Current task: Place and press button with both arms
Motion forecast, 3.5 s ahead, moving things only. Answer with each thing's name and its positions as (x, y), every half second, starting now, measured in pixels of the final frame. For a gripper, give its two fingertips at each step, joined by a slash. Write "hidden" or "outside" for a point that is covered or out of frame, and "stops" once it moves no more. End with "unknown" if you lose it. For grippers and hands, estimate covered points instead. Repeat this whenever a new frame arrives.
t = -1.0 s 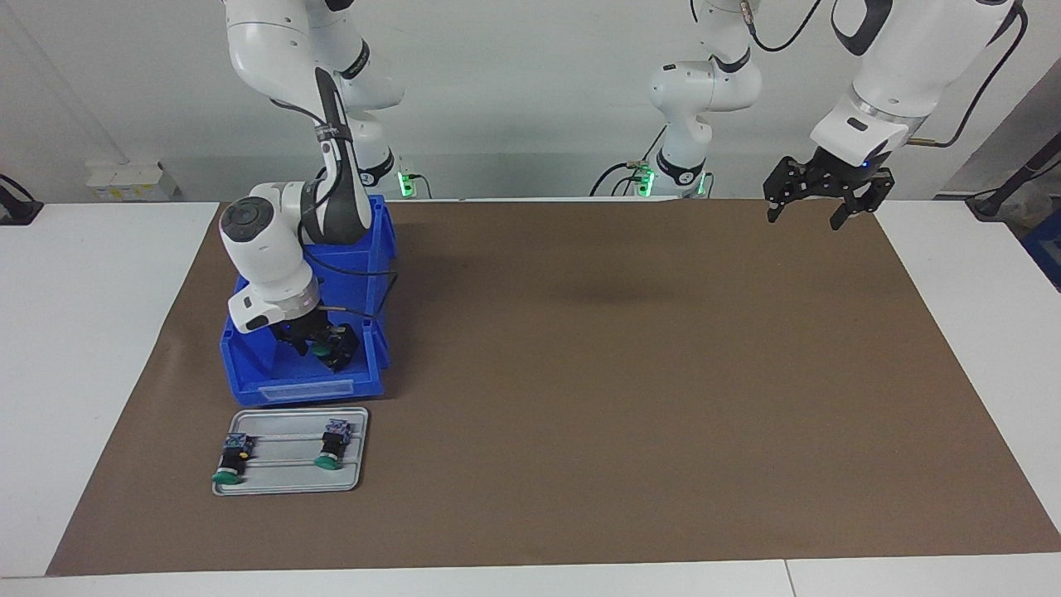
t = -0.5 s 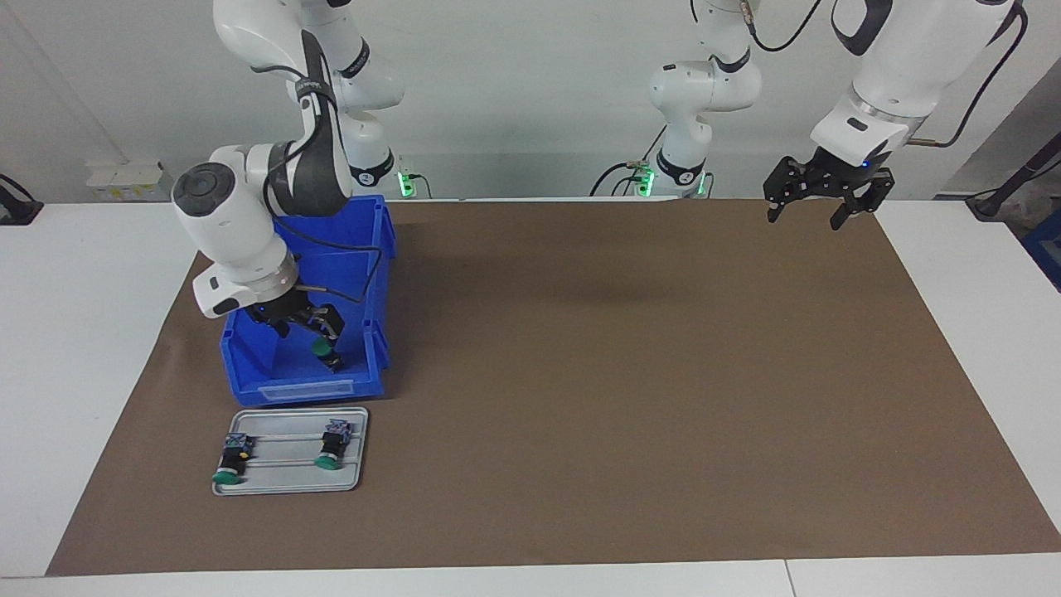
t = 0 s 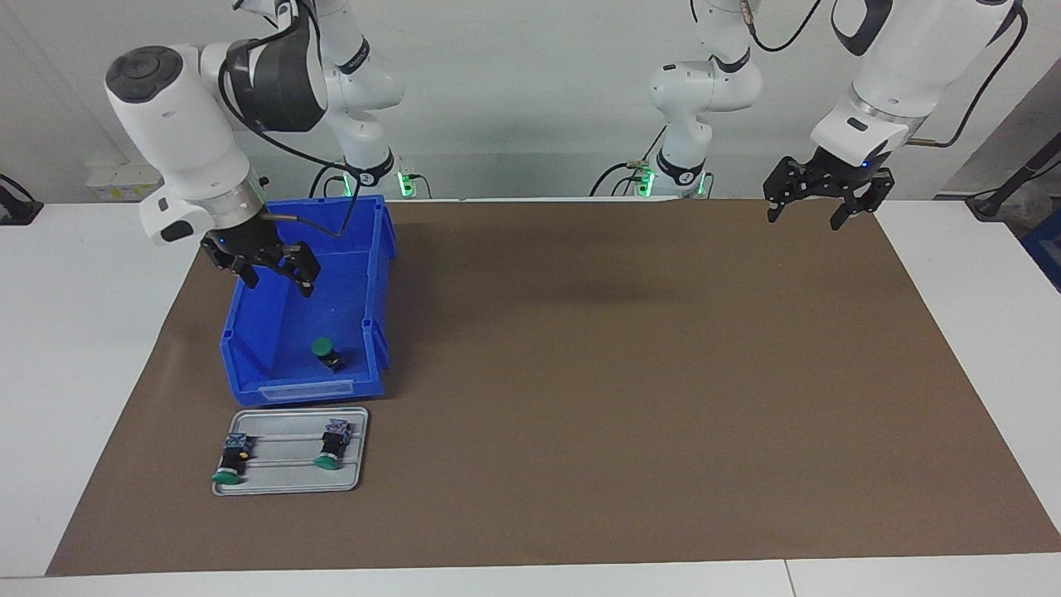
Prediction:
robot's right gripper: (256, 284)/(307, 292) (226, 246)/(284, 252) (231, 254)/(289, 259) (221, 237)/(282, 243) (216, 234)/(278, 239) (206, 250)/(268, 256) (213, 254)/(276, 257) (218, 252)/(281, 255)

